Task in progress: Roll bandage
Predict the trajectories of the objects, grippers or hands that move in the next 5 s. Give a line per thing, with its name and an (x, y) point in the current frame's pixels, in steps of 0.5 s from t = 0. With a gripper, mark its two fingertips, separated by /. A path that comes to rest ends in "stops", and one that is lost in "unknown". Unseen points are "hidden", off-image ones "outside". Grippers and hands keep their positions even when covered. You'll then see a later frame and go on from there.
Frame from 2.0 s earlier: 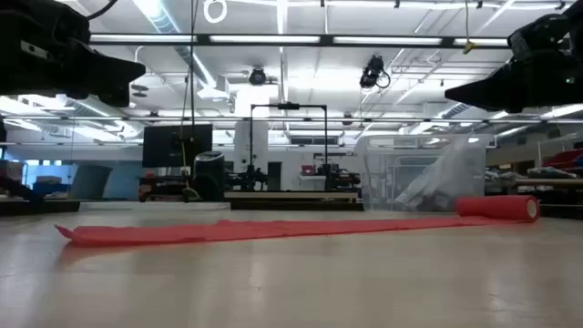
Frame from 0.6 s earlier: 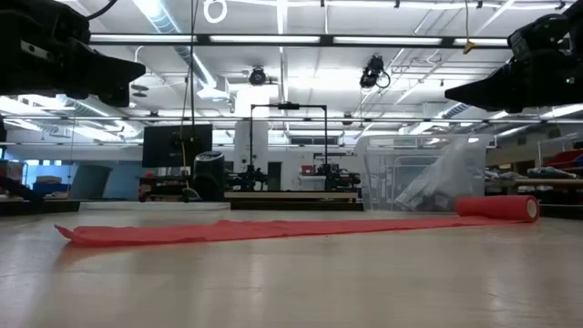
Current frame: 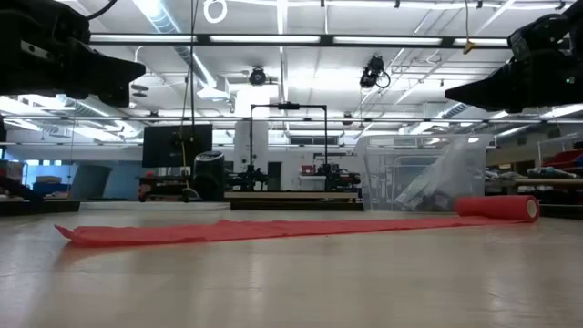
red bandage: (315, 226) (315, 226) (315, 226) (315, 226) (315, 226) (315, 226) (315, 226) (315, 226) (315, 226) (321, 225) (336, 222)
robot's left gripper: (143, 71)/(143, 71) (143, 70)/(143, 70) (147, 65)/(147, 65) (147, 52)/(147, 52) (143, 40)/(143, 39) (143, 47)/(142, 47) (152, 87)/(152, 87) (154, 95)/(154, 95) (159, 108)/(159, 108) stops
robot's right gripper: (445, 96)/(445, 96) (445, 95)/(445, 96) (449, 51)/(449, 52) (437, 85)/(437, 85) (432, 108)/(432, 109) (444, 130)/(444, 131) (468, 165)/(474, 168) (487, 186)/(498, 185) (481, 189)/(499, 189) (504, 210)/(522, 210) (508, 218)/(513, 217)

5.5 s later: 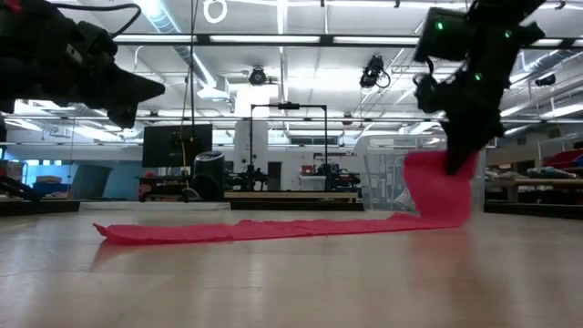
red bandage: (351, 219) (332, 179) (304, 173) (301, 168) (298, 166) (298, 161) (304, 138) (286, 111) (285, 94) (283, 85) (286, 83)
robot's left gripper: (164, 88)/(164, 88) (202, 50)/(202, 49) (271, 59)/(268, 53) (294, 58)/(292, 51) (294, 56)/(293, 50) (295, 49)/(295, 49) (299, 21)/(299, 21) outside outside outside outside
robot's right gripper: (448, 171)/(450, 172) (375, 93)/(376, 94) (335, 92)/(335, 91) (331, 84)/(331, 84) (325, 81)/(325, 80) (326, 77)/(328, 76) (349, 8)/(355, 12) (373, 23)/(381, 32) (328, 93)/(340, 111) (306, 133)/(321, 152) (309, 148)/(322, 159)

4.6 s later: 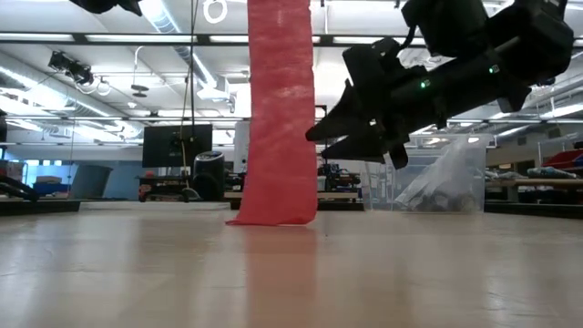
red bandage: (281, 84) (287, 82) (288, 82) (295, 84) (298, 84) (293, 84) (289, 84) (283, 81) (277, 78) (254, 42) (272, 30)
robot's left gripper: outside outside outside outside outside outside outside outside outside (250, 27)/(250, 27) (244, 62)/(244, 62)
robot's right gripper: (307, 138)/(321, 154) (308, 148)/(322, 160) (311, 162)/(312, 163) (323, 183)/(323, 183) (317, 173)/(317, 174) (314, 160)/(319, 164) (292, 194)/(295, 189) (288, 221)/(289, 217) (270, 148)/(270, 148) outside outside

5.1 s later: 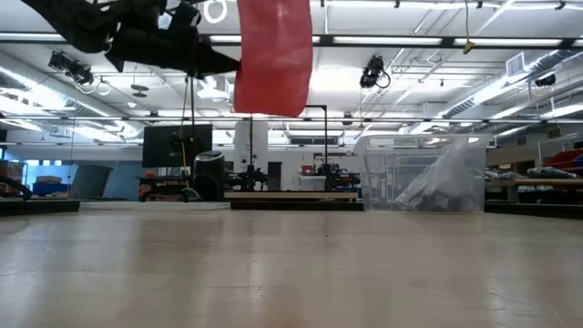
red bandage: (275, 29) (276, 34) (277, 38) (283, 41) (290, 34) (283, 27) (274, 27) (274, 21) (279, 11) (284, 1) (260, 28)
robot's left gripper: (243, 66)/(243, 66) (236, 83)/(236, 83) (242, 114)/(242, 114) (248, 108)/(248, 108) (250, 101)/(250, 101) (249, 87)/(249, 87) (230, 102)/(230, 102) (218, 79)/(218, 79) (203, 28)/(203, 28) outside outside
robot's right gripper: outside outside outside outside outside outside outside outside outside outside (334, 20)/(334, 20)

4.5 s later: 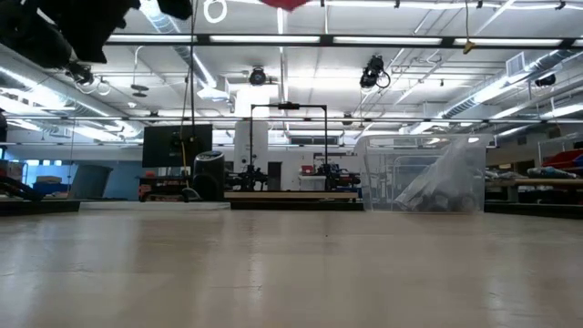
red bandage: (284, 1) (260, 28) (236, 55) (176, 82) (215, 83) (246, 58) (246, 74) (244, 67) (244, 79) (248, 82) (251, 85)
robot's right gripper: outside (334, 20)/(334, 20) (329, 22)/(333, 22) (339, 11)/(345, 16) (298, 2)/(304, 25) (279, 34)/(290, 67) (270, 99)/(287, 124) (260, 109)/(278, 135) (272, 103)/(289, 129) (264, 115)/(282, 140) (245, 185)/(261, 198)

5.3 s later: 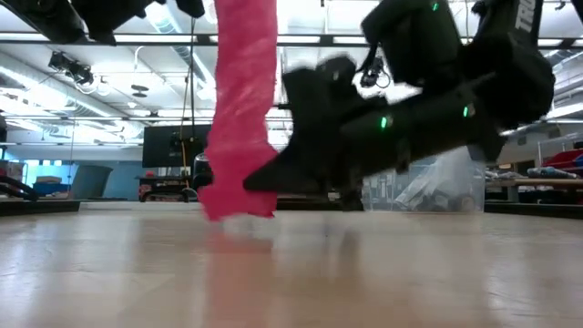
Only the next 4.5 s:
red bandage: (244, 87) (250, 83) (254, 47) (257, 13) (263, 16) (272, 24) (281, 20) (281, 1) stops
robot's left gripper: outside (230, 16)/(230, 16) (241, 60)/(241, 60) (237, 54)/(237, 54) (225, 61)/(225, 61) (228, 84)/(228, 84) (222, 57)/(222, 57) outside outside outside
robot's right gripper: (245, 180)/(246, 181) (246, 128)/(246, 128) outside outside outside outside outside outside (298, 11)/(298, 11) outside/(299, 2)

